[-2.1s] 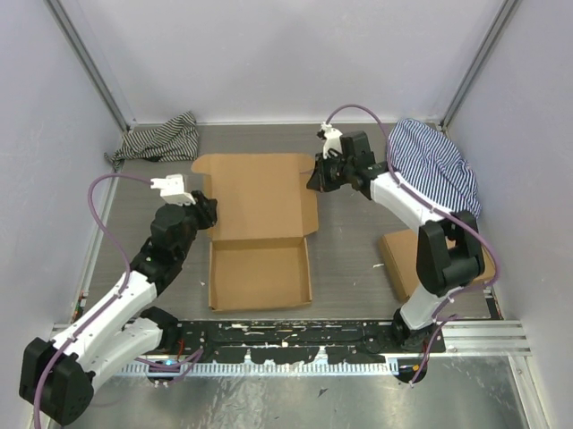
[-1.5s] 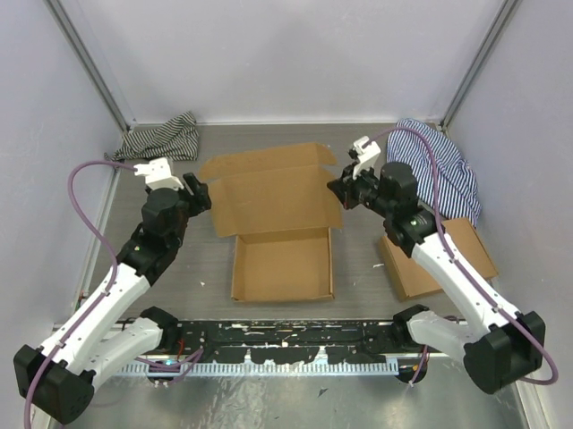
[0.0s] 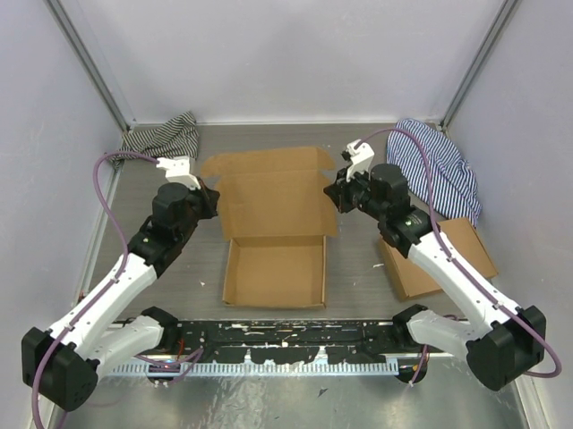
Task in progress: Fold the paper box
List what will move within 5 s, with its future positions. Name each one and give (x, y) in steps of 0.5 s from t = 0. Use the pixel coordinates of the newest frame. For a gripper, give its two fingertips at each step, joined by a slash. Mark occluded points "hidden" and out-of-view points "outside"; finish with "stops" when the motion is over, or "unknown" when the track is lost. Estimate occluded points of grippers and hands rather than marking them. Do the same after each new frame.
brown cardboard box with hinged lid: (273, 226) (274, 223) (276, 219) (278, 223) (279, 233) (279, 240) (278, 246) (278, 251) (278, 250) (277, 241) (277, 226)
robot's left gripper: (217, 192)/(217, 192) (216, 182)/(216, 182) (222, 182)/(222, 182) (221, 197)/(221, 197) (224, 209)/(224, 209) (220, 217)/(220, 217) (218, 226)/(218, 226) (218, 230)/(218, 230) (217, 230)/(217, 230) (218, 228)/(218, 228) (227, 209)/(227, 209)
robot's right gripper: (326, 189)/(326, 189) (327, 175)/(327, 175) (328, 184)/(328, 184) (331, 196)/(332, 196) (330, 207)/(332, 207) (331, 224)/(340, 222) (330, 227)/(344, 223) (338, 219)/(356, 214) (333, 234)/(347, 229) (334, 222)/(334, 221) (328, 209)/(329, 209)

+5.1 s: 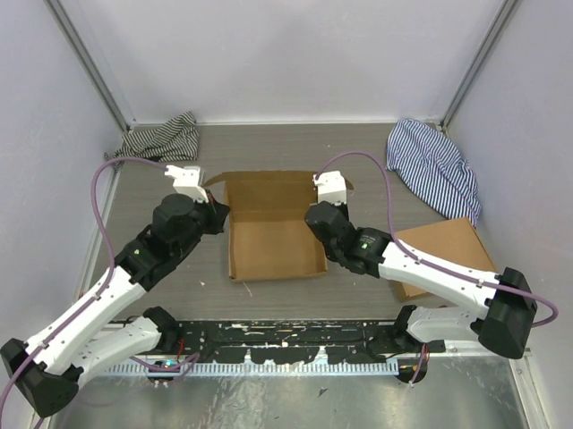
brown cardboard box with hinged lid: (277, 224) (273, 223) (273, 230) (274, 243) (272, 252) (270, 246) (273, 255) (273, 255) (272, 255) (274, 249) (278, 237)
robot's left gripper: (228, 207)/(228, 207) (230, 202)/(230, 202) (224, 218)/(224, 218) (224, 231)/(224, 231) (220, 253)/(220, 253) (219, 257)/(220, 258) (202, 235)/(226, 230) (197, 246)/(217, 240) (196, 256)/(215, 250) (199, 255)/(218, 250) (198, 223)/(218, 217)
robot's right gripper: (328, 209)/(328, 209) (323, 207)/(323, 207) (319, 212)/(320, 212) (313, 246)/(331, 239) (314, 263)/(326, 250) (310, 255)/(323, 240) (306, 212)/(338, 203) (298, 184)/(320, 180) (291, 199)/(306, 196) (297, 193)/(297, 193) (315, 186)/(315, 186)

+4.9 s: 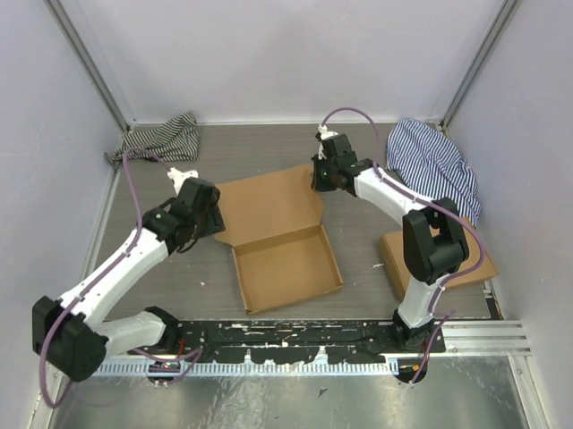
brown cardboard box with hinged lid: (278, 238) (279, 231) (282, 231) (280, 230) (280, 225) (279, 219) (279, 214) (279, 215) (278, 216) (278, 208) (284, 207)
robot's left gripper: (200, 228)/(220, 223) (214, 204)/(228, 199) (227, 193)/(236, 190) (233, 186)/(233, 186) (227, 184)/(227, 184) (223, 181)/(223, 181) (223, 180)/(223, 180) (223, 181)/(223, 181) (222, 182)/(222, 182) (210, 178)/(225, 179) (203, 165)/(221, 165)
robot's right gripper: (313, 187)/(313, 187) (329, 189)/(329, 189) (332, 189)/(332, 189) (329, 192)/(336, 192) (326, 178)/(347, 176) (335, 186)/(357, 181) (340, 173)/(362, 170) (326, 176)/(339, 173) (322, 175)/(323, 175) (330, 173)/(331, 173) (339, 177)/(339, 177)

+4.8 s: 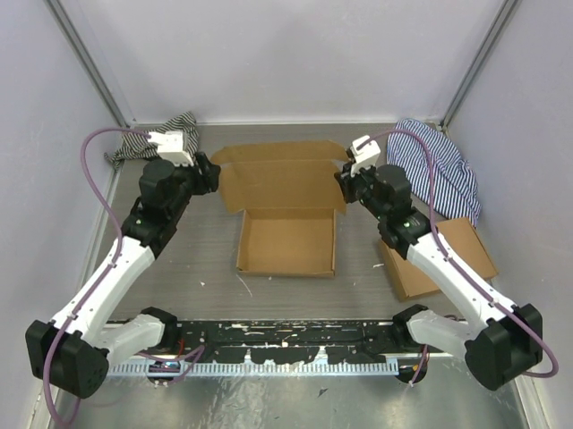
brown cardboard box with hinged lid: (283, 206) (285, 209) (285, 213) (283, 219) (280, 226) (278, 239) (275, 256) (271, 262) stops
robot's left gripper: (199, 167)/(219, 166) (216, 176)/(230, 177) (229, 181)/(229, 181) (227, 186)/(227, 186) (229, 200)/(229, 200) (229, 209)/(229, 209) (229, 235)/(229, 235) (216, 260)/(225, 260) (210, 272)/(220, 270) (217, 247)/(226, 245) (230, 265)/(236, 265)
robot's right gripper: (337, 173)/(337, 173) (339, 178)/(339, 178) (336, 180)/(337, 180) (329, 185)/(329, 185) (331, 194)/(331, 194) (328, 214)/(330, 213) (329, 249)/(339, 247) (314, 288)/(327, 280) (313, 299)/(330, 283) (290, 261)/(300, 255) (299, 272)/(304, 269)

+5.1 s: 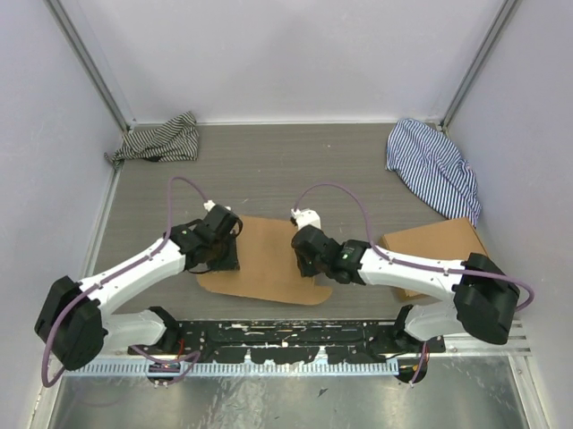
brown cardboard box with hinged lid: (267, 259) (275, 231) (279, 220) (279, 220) (279, 220) (278, 219) stops
robot's left gripper: (233, 267)/(238, 266) (246, 238)/(250, 238) (228, 208)/(254, 207) (204, 239)/(233, 237) (209, 233)/(237, 233) (221, 238)/(246, 240) (228, 244)/(251, 245) (231, 249)/(251, 249) stops
robot's right gripper: (300, 264)/(305, 262) (307, 228)/(312, 227) (298, 200)/(328, 197) (307, 244)/(335, 243) (308, 245)/(336, 244) (304, 255)/(333, 252) (300, 257)/(328, 253) stops

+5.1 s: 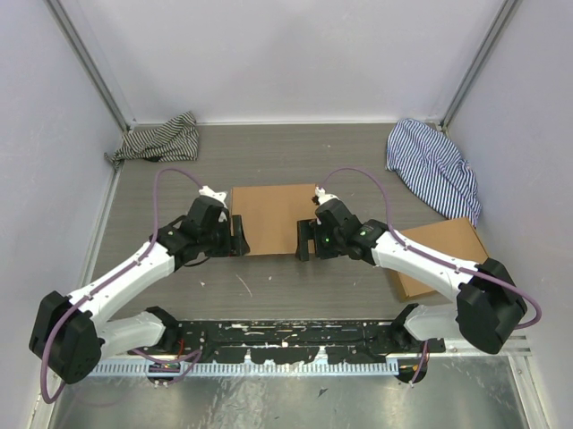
brown cardboard box with hinged lid: (274, 220) (274, 221) (275, 222) (276, 222) (277, 222) (277, 224) (277, 228) (276, 237) (275, 240) (274, 242) (268, 240)
robot's left gripper: (229, 249)/(248, 248) (229, 251)/(249, 250) (230, 253)/(249, 252) (229, 254)/(247, 253) (234, 250)/(234, 250) (237, 259)/(237, 259) (240, 260)/(240, 260) (240, 263)/(240, 263) (260, 265)/(260, 265) (289, 279)/(289, 279) (294, 280)/(294, 280)
robot's right gripper: (297, 255)/(324, 251) (297, 256)/(323, 252) (298, 258)/(323, 255) (299, 263)/(326, 256) (293, 192)/(293, 192) (273, 170)/(273, 170) (266, 194)/(266, 194) (269, 200)/(270, 199) (299, 189)/(301, 189) (308, 213)/(309, 213) (303, 215)/(305, 215)

